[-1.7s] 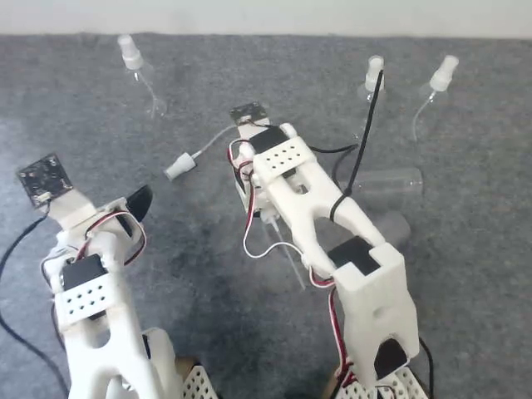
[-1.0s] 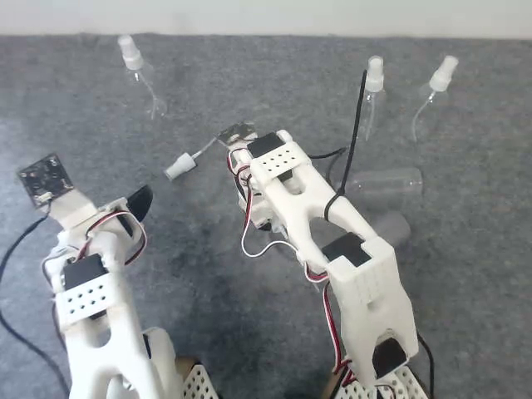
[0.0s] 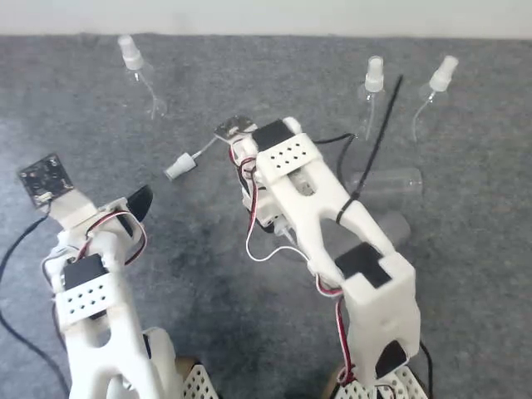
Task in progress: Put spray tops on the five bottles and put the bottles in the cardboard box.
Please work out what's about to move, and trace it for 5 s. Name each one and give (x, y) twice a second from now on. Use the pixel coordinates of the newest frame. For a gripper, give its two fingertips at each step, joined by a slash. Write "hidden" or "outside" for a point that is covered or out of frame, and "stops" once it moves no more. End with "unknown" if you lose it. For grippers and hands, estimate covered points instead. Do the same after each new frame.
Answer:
white spray top with tube: (278, 220) (305, 222) (332, 224) (396, 212) (469, 196) (485, 194) stops
left gripper: (96, 213)/(148, 185) (96, 213)/(148, 185) (96, 213)/(148, 185) (162, 211)/(214, 207) (243, 209)/(297, 235) (280, 214)/(327, 248) (305, 221)/(344, 258) (324, 227)/(355, 265) (321, 228)/(351, 268) (337, 233)/(372, 275) (340, 227)/(371, 266)
right gripper: (269, 233)/(288, 217) (292, 232)/(314, 217) (316, 232)/(340, 217) (381, 210)/(408, 206) (456, 183)/(488, 192) (472, 179)/(504, 189) stops

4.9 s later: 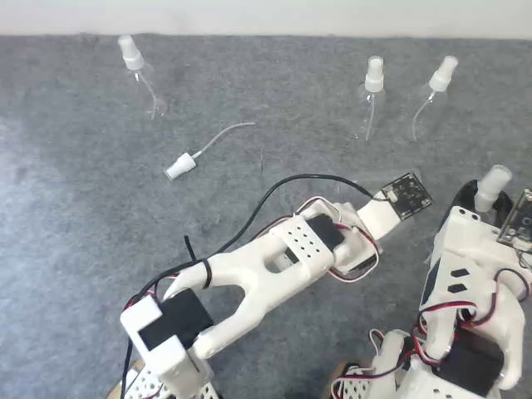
clear plastic bottle: (381, 234) (382, 233) (383, 233) (385, 232) (388, 229) (392, 227) (396, 224) (399, 224) stops
left gripper: (341, 228)/(372, 267) (335, 226)/(369, 265) (330, 224)/(366, 263) (327, 223)/(364, 261) (333, 223)/(366, 263) (340, 224)/(368, 265) (347, 224)/(373, 265) (359, 219)/(386, 260) (372, 215)/(400, 255) (375, 211)/(396, 250) (375, 212)/(393, 249)

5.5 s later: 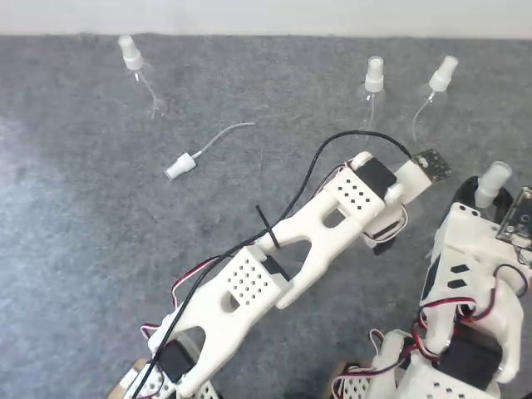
white spray top with tube: (486, 192) (478, 191) (469, 191) (457, 190) (434, 187) (429, 186) (429, 186) (429, 186) (429, 186) (407, 186) (397, 187)
clear plastic bottle: (387, 224) (326, 211) (265, 198) (205, 186) (147, 179) (124, 188) (109, 202) (95, 215) (136, 200) (126, 218) (125, 217)
left gripper: (361, 219)/(378, 254) (300, 216)/(327, 242) (240, 212)/(275, 231) (184, 209)/(225, 216) (141, 204)/(181, 190) (125, 215)/(157, 192) (115, 231)/(139, 200) (106, 246)/(121, 208) (112, 244)/(144, 180) (110, 241)/(141, 177) (82, 207)/(119, 148)
right gripper: (474, 176)/(505, 188) (465, 176)/(495, 186) (457, 176)/(486, 185) (445, 175)/(473, 183) (422, 174)/(449, 179) (417, 174)/(444, 179) (417, 174)/(444, 179) (417, 174)/(444, 179) (417, 174)/(444, 179) (394, 175)/(420, 177) (385, 176)/(410, 178)

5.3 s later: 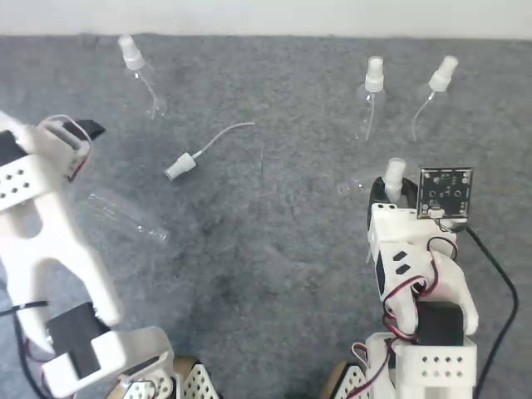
clear plastic bottle: (125, 216) (125, 217) (125, 217) (130, 225) (136, 236) stops
left gripper: (65, 187)/(106, 131) (73, 189)/(107, 155) (81, 190)/(108, 180) (82, 207)/(104, 203) (81, 229)/(100, 225) (63, 209)/(78, 209) (50, 189)/(63, 193) (59, 171)/(79, 183) (85, 177)/(116, 201) (129, 203)/(149, 241) (143, 211)/(160, 250)

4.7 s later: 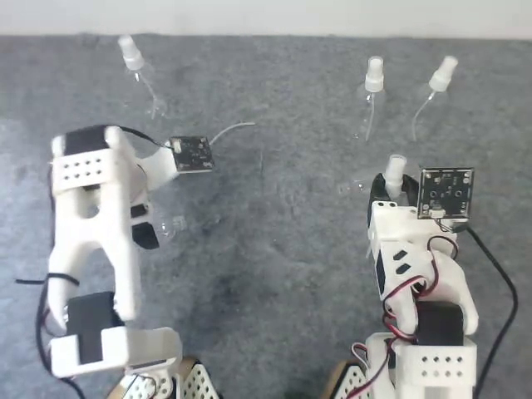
clear plastic bottle: (136, 236) (136, 236) (132, 238) (126, 229) (127, 210) (145, 180) (157, 180) (169, 170) (170, 161) (172, 158) (186, 172)
left gripper: (138, 209)/(155, 249) (147, 213)/(163, 250) (147, 216)/(162, 254) (142, 208)/(157, 247) (141, 188)/(159, 225) (151, 160)/(178, 191) (167, 153)/(198, 184) (169, 145)/(206, 167) (158, 138)/(203, 145) (158, 139)/(205, 138) (174, 149)/(221, 152)

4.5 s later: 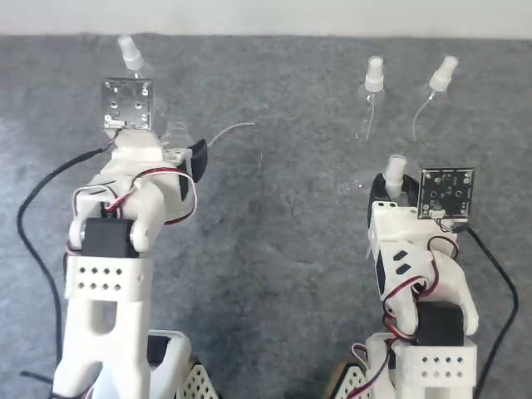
white spray top with tube: (392, 185) (393, 182) (385, 174) (346, 147) (310, 135) (277, 116) (237, 95) (204, 97) (201, 117) (205, 139) (208, 149)
clear plastic bottle: (172, 158) (186, 172) (198, 183) (201, 186) (202, 186) stops
left gripper: (158, 139)/(205, 138) (174, 149)/(221, 152) (188, 158)/(234, 164) (190, 161)/(236, 166) stops
right gripper: (381, 174)/(405, 175) (381, 171)/(405, 172) (374, 164)/(398, 165) (333, 142)/(362, 138) (294, 134)/(330, 123) (259, 118)/(299, 102) (220, 97)/(256, 80) (188, 100)/(218, 83) (186, 119)/(213, 103) (191, 141)/(215, 126) (195, 152)/(217, 137)

